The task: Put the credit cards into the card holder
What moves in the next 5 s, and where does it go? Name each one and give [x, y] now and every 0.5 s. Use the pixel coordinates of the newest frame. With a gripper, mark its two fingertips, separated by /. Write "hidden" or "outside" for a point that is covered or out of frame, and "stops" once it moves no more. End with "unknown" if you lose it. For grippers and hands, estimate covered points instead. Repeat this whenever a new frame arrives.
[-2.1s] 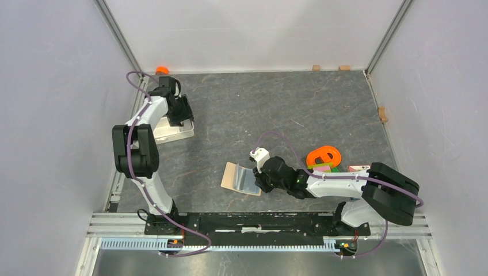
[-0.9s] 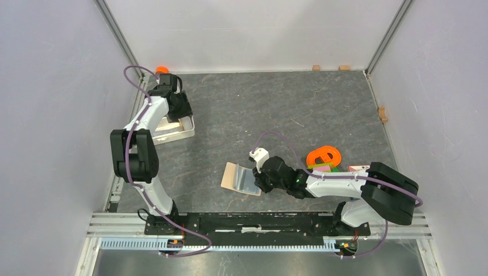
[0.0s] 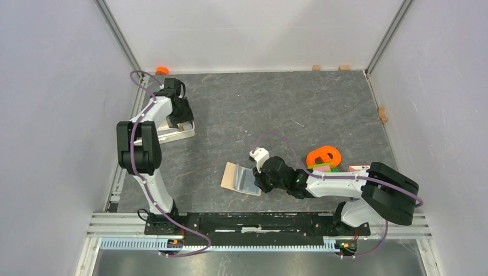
gray credit card with black stripe: [187, 123] [185, 123] [182, 124] [179, 124] [178, 124] [179, 104] [210, 130] [236, 157] [238, 169] [240, 178] [240, 179]
robot's left gripper: [178, 127]/[190, 123] [176, 127]/[186, 124] [174, 124]/[182, 121] [176, 122]/[180, 121] [177, 119]/[177, 119] [173, 105]/[173, 105] [214, 125]/[214, 125] [239, 164]/[239, 164] [238, 170]/[238, 170] [237, 175]/[237, 175] [238, 176]/[238, 176]
robot's right gripper: [255, 182]/[256, 182] [255, 182]/[255, 181] [255, 182]/[255, 181] [255, 182]/[255, 181] [255, 182]/[255, 181] [255, 181]/[256, 180] [266, 168]/[267, 167] [270, 179]/[280, 173] [268, 184]/[271, 182] [273, 181]/[273, 181] [273, 181]/[273, 181]

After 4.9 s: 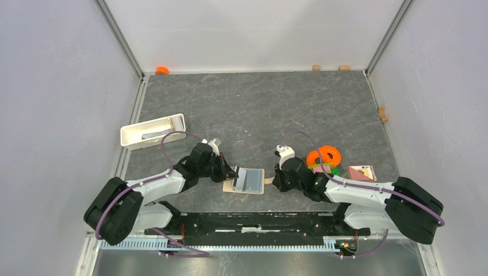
gray credit card with black stripe: [240, 178] [241, 179] [242, 179] [244, 179] [246, 179] [246, 178] [249, 178] [248, 179] [249, 179] [252, 179] [255, 180]
robot's left gripper: [238, 176]/[238, 176] [239, 177]/[239, 177] [239, 178]/[239, 178] [241, 178]/[241, 178] [243, 178]/[243, 178] [244, 176]/[244, 176] [246, 176]/[246, 176] [245, 177]/[245, 177] [246, 177]/[246, 177] [249, 178]/[249, 178] [253, 179]/[253, 179]

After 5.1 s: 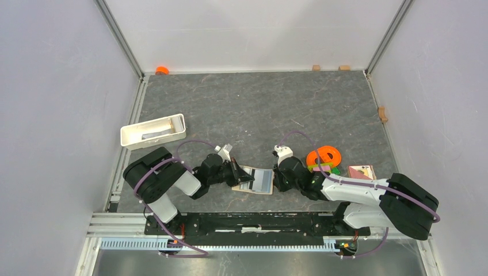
robot's left gripper: [254, 179]/[254, 179] [249, 179]/[252, 178] [241, 180]/[248, 179] [243, 182]/[250, 181] [247, 182]/[255, 182] [250, 183]/[258, 183] [250, 182]/[258, 182] [237, 172]/[253, 174] [220, 179]/[240, 180] [223, 182]/[237, 181] [226, 183]/[233, 183]
robot's right gripper: [273, 182]/[273, 182] [276, 181]/[276, 181] [276, 181]/[276, 181] [276, 181]/[276, 181] [274, 181]/[274, 181] [273, 180]/[273, 180] [273, 180]/[273, 180] [273, 180]/[280, 177] [260, 183]/[267, 179] [258, 184]/[263, 182] [258, 184]/[261, 182]

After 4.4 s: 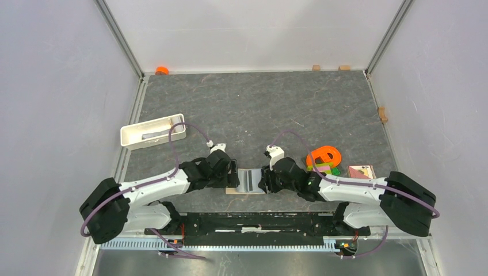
gray credit card with black stripe: [254, 181] [254, 181] [254, 181] [254, 181] [253, 181] [251, 180] [248, 179] [245, 180] [240, 181] stops
robot's left gripper: [221, 182]/[238, 182] [225, 183]/[234, 183] [227, 183]/[232, 182] [227, 184]/[229, 184] [227, 185]/[228, 185] [228, 184]/[229, 184] [230, 184]/[231, 184] [232, 184]/[232, 184] [232, 184]/[232, 184] [225, 181]/[233, 181] [224, 178]/[235, 177]
robot's right gripper: [259, 184]/[264, 181] [258, 183]/[261, 182] [258, 184]/[260, 183] [260, 185]/[263, 184] [259, 185]/[260, 185] [255, 185]/[256, 184] [249, 184]/[250, 184] [247, 183]/[247, 183] [248, 182]/[248, 182] [263, 180]/[265, 180] [262, 178]/[269, 175]

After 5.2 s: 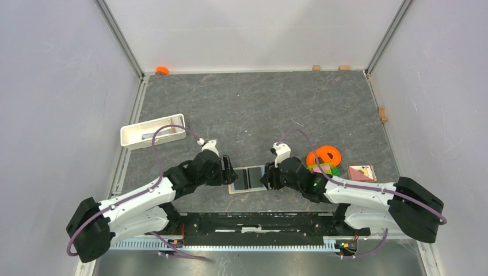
robot's left gripper: [223, 177]/[236, 176] [222, 181]/[234, 180] [227, 178]/[233, 177] [229, 176]/[232, 175] [230, 176]/[232, 175] [232, 179]/[234, 179] [223, 180]/[231, 179] [228, 180]/[236, 179] [230, 179]/[237, 178] stops
robot's right gripper: [261, 179]/[269, 175] [258, 181]/[265, 178] [256, 183]/[261, 180] [253, 185]/[257, 183] [249, 187]/[253, 186] [246, 179]/[251, 176] [256, 181]/[263, 178] [258, 183]/[264, 181] [261, 184]/[267, 183] [261, 186]/[265, 186] [258, 186]/[261, 186]

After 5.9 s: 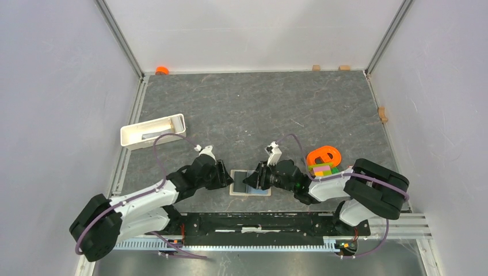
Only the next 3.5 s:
robot's left gripper: [223, 182]/[232, 180] [206, 183]/[218, 179] [191, 152]/[209, 147] [170, 129]/[188, 121] [166, 126]/[180, 120] [169, 127]/[181, 122] [168, 129]/[179, 124] [166, 128]/[178, 124]
robot's right gripper: [243, 180]/[246, 180] [234, 183]/[240, 181] [242, 171]/[255, 163] [258, 158]/[272, 149] [264, 160]/[277, 151] [264, 163]/[276, 155] stops

